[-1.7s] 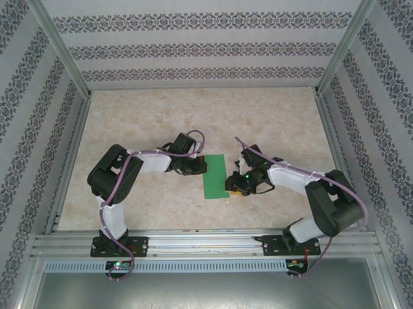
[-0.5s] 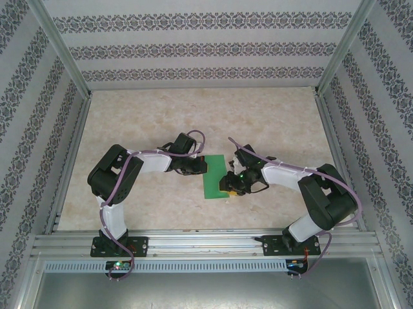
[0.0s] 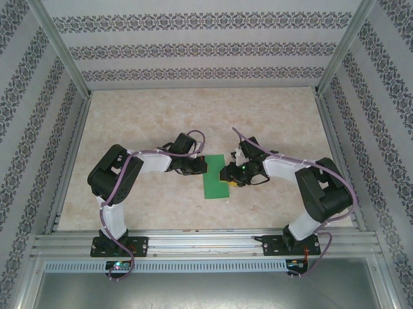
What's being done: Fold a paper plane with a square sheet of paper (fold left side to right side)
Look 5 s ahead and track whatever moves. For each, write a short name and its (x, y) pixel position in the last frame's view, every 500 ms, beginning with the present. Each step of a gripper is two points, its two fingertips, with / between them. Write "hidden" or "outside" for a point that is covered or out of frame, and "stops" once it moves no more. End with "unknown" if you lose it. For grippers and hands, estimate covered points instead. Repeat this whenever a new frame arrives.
robot's left gripper: (207, 171)/(207, 171) (207, 171)/(207, 171) (206, 171)/(207, 171) (198, 164)/(203, 165) (192, 175)/(199, 179) (209, 190)/(216, 198) (218, 192)/(226, 202) (219, 190)/(228, 202) (219, 190)/(224, 198) (222, 193)/(222, 193) (217, 193)/(217, 193)
robot's right gripper: (220, 180)/(227, 183) (220, 173)/(225, 176) (222, 173)/(223, 173) (223, 174)/(223, 174) (224, 171)/(224, 171) (224, 172)/(224, 172) (222, 173)/(223, 173) (223, 173)/(223, 173) (223, 173)/(223, 173) (222, 172)/(224, 173) (231, 152)/(240, 157)

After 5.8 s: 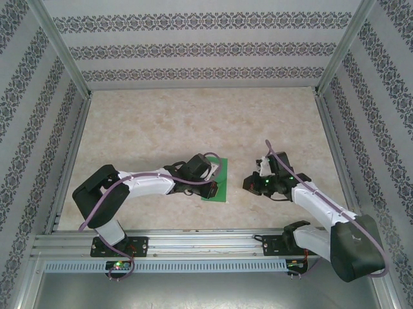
robot's left gripper: (216, 192)/(216, 192) (216, 191)/(216, 191) (215, 190)/(216, 190) (213, 189)/(214, 189) (211, 186)/(212, 186) (211, 188)/(211, 188) (209, 190)/(209, 190) (208, 188)/(209, 188) (208, 187)/(211, 188) (206, 186)/(209, 186) (206, 185)/(208, 186)
robot's right gripper: (242, 186)/(242, 187) (229, 194)/(230, 194) (225, 198)/(225, 198) stops

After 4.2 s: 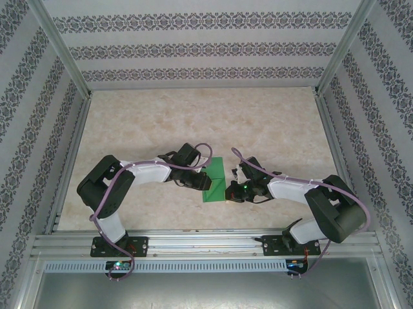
robot's right gripper: (225, 198)/(226, 198) (225, 198)/(226, 198) (225, 198)/(226, 198) (225, 198)/(226, 198) (225, 198)/(226, 198) (225, 192)/(225, 192) (220, 184)/(220, 184) (214, 183)/(214, 183) (213, 185)/(213, 185) stops

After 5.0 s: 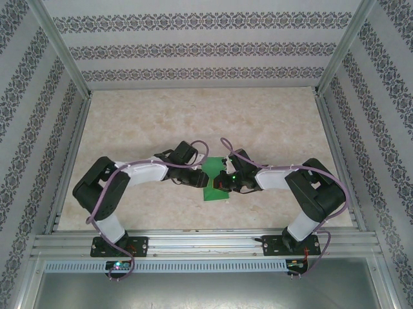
robot's left gripper: (202, 183)/(207, 184) (201, 188)/(205, 189) (208, 197)/(211, 197) stops
robot's right gripper: (213, 187)/(214, 187) (213, 187)/(214, 187) (213, 187)/(214, 187) (213, 187)/(214, 187) (213, 187)/(214, 187) (212, 181)/(212, 182) (211, 190)/(211, 190) (212, 191)/(212, 191) (215, 189)/(215, 189) (219, 185)/(220, 185) (223, 181)/(224, 181)

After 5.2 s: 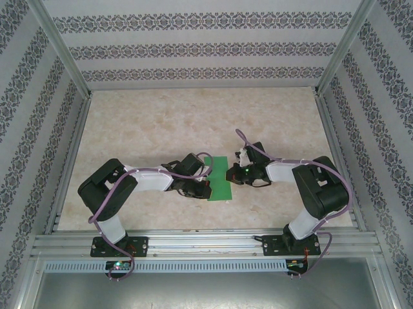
robot's left gripper: (209, 197)/(210, 197) (209, 197)/(210, 197) (209, 197)/(210, 197) (209, 197)/(210, 197) (209, 195)/(209, 195) (214, 193)/(214, 193) (213, 196)/(213, 196) (210, 200)/(210, 200) (206, 198)/(207, 198) (206, 179)/(211, 178) (208, 181)/(213, 181)
robot's right gripper: (226, 179)/(226, 179) (234, 174)/(234, 174) (225, 181)/(225, 181) (220, 181)/(220, 181) (220, 182)/(221, 182) (220, 182)/(221, 182) (220, 182)/(221, 182) (221, 182)/(221, 182) (222, 182)/(223, 182) (234, 165)/(243, 169) (243, 171)/(252, 175)

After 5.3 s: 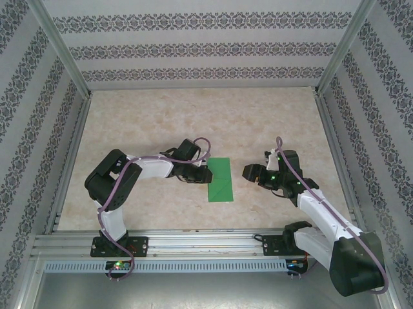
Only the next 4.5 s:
green folded paper: (219, 180) (219, 179) (219, 179) (219, 178) (220, 176) (225, 152) (228, 130) (223, 132) (222, 136) (201, 141)
robot's left gripper: (210, 181)/(212, 181) (210, 177)/(211, 177) (209, 178)/(210, 178) (209, 178)/(209, 178) (205, 175)/(211, 175) (186, 159)/(199, 160) (203, 146)/(206, 147) (211, 146)/(212, 146) (212, 147)/(212, 147) (197, 148)/(197, 148)
robot's right gripper: (242, 172)/(251, 177) (234, 176)/(242, 180) (222, 180)/(229, 184) (217, 177)/(222, 180) (219, 178)/(219, 178) (226, 155)/(226, 155) (226, 135)/(226, 135) (223, 138)/(223, 138) (226, 140)/(227, 139) (247, 149)/(257, 149)

